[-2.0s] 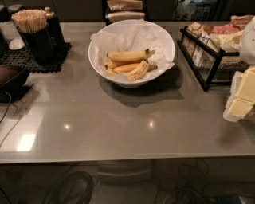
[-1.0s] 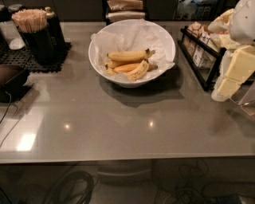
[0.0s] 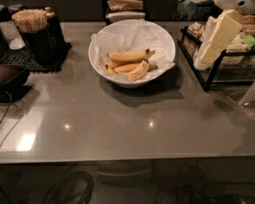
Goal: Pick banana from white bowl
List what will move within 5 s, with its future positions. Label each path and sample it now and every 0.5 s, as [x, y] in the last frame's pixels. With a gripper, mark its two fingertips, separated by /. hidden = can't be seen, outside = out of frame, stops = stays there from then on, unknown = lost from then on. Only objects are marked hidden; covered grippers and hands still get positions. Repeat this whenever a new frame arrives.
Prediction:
robot gripper: [199, 67]/[192, 0] [182, 57]/[176, 0] [161, 49]/[153, 0] [156, 49]/[149, 1] [151, 52]/[146, 5] [145, 52]/[140, 11] [143, 49]/[139, 17] [134, 52]/[132, 18] [125, 55]/[122, 24] [124, 58]/[123, 29] [126, 63]/[125, 34]

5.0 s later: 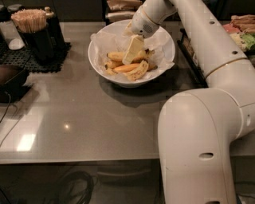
yellow spotted banana: [130, 56] [130, 56] [130, 56] [130, 56] [130, 56] [130, 56] [130, 56] [130, 56] [129, 55] [132, 54] [138, 47]
robot gripper: [126, 63]/[125, 34] [130, 60]/[129, 31] [136, 51]/[134, 20] [134, 50]/[132, 19] [130, 57]/[128, 29] [126, 62]/[125, 38] [124, 63]/[123, 45] [123, 62]/[122, 49] [123, 60]/[123, 50] [125, 57]/[125, 48] [130, 46]/[130, 36]

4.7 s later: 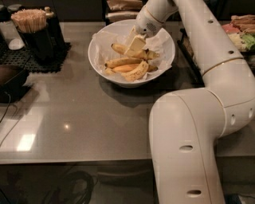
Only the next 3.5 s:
yellow spotted banana: [134, 52] [139, 44] [147, 38] [156, 32] [164, 32] [161, 45] [162, 55] [164, 61]
robot gripper: [127, 55]/[127, 45] [132, 42]/[131, 32] [141, 33]/[140, 24] [151, 27]/[150, 19] [160, 27]/[159, 19] [161, 38]/[161, 30] [165, 47]/[165, 38] [168, 54]/[169, 43]

